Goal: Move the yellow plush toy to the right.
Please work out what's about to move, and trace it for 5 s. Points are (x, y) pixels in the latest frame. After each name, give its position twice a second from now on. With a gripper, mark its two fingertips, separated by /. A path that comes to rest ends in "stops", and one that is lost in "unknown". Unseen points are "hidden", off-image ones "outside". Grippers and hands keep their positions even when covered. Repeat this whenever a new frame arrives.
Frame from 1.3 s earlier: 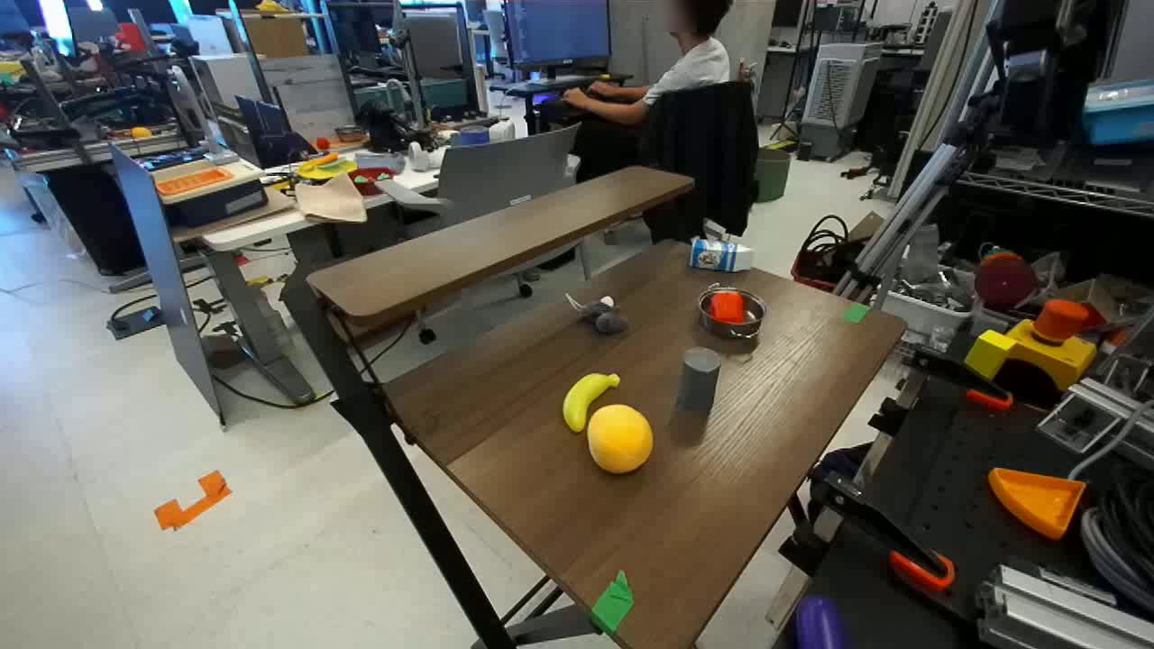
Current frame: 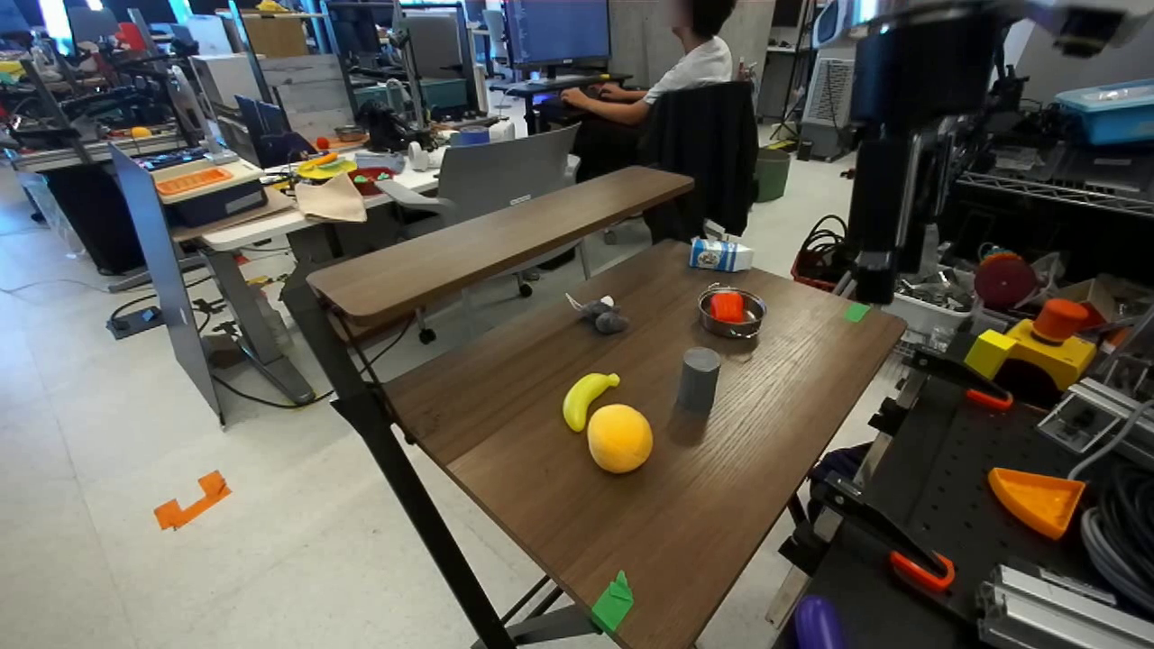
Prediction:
round yellow plush toy: (618, 438) (618, 438) (618, 438) (618, 438) (618, 438) (620, 436) (617, 424) (623, 370) (649, 283) (681, 281) (679, 319)
gripper: (903, 271)/(876, 300) (822, 361)/(796, 407) (742, 395)/(714, 448) (670, 415)/(640, 477) (632, 394)/(599, 453) (617, 413)/(593, 453) (608, 422)/(598, 437) (613, 369)/(602, 379) (645, 279)/(633, 283) (684, 277)/(671, 279) (680, 324)/(667, 327)

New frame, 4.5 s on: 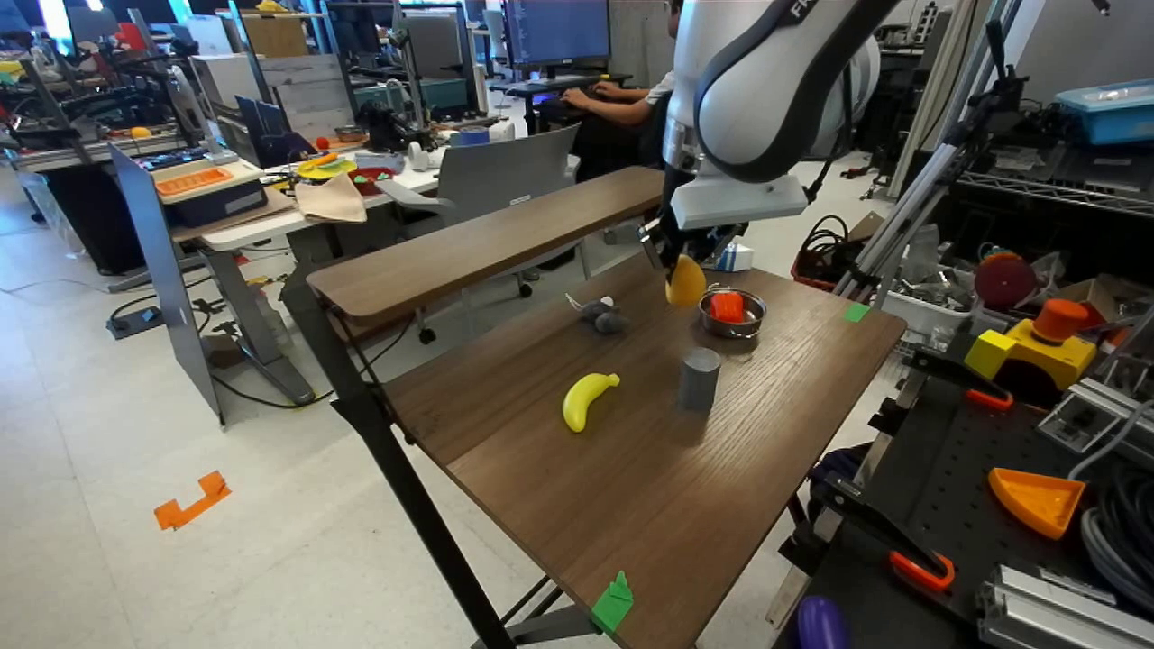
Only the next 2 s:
round yellow plush toy: (683, 281) (679, 322) (675, 332) stops
gripper: (684, 280)/(672, 283) (680, 326)/(667, 329) (682, 328)/(661, 333) (692, 317)/(640, 328) (683, 274)/(623, 280)

